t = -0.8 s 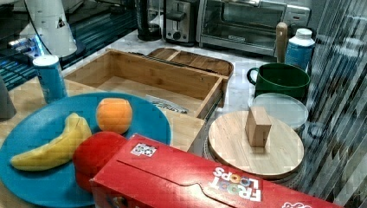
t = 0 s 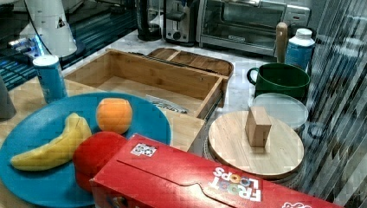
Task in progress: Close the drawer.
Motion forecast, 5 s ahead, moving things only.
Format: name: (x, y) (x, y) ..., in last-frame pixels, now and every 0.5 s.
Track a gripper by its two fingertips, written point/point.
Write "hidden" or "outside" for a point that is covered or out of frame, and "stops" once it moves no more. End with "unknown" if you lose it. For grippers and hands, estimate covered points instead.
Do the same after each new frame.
wooden drawer: (147, 89) (147, 89) (147, 89) (147, 89) (147, 89) (147, 89) (145, 91) (141, 95) (130, 106) (118, 120) (111, 129)
black robot gripper: outside outside (193, 12)/(196, 11) (187, 24)/(190, 24) (184, 38)/(187, 37) (174, 52)/(177, 51) (163, 63)/(166, 62) (156, 66)/(160, 65) (148, 77)/(151, 76) (138, 90)/(142, 89) (134, 99)/(138, 97)

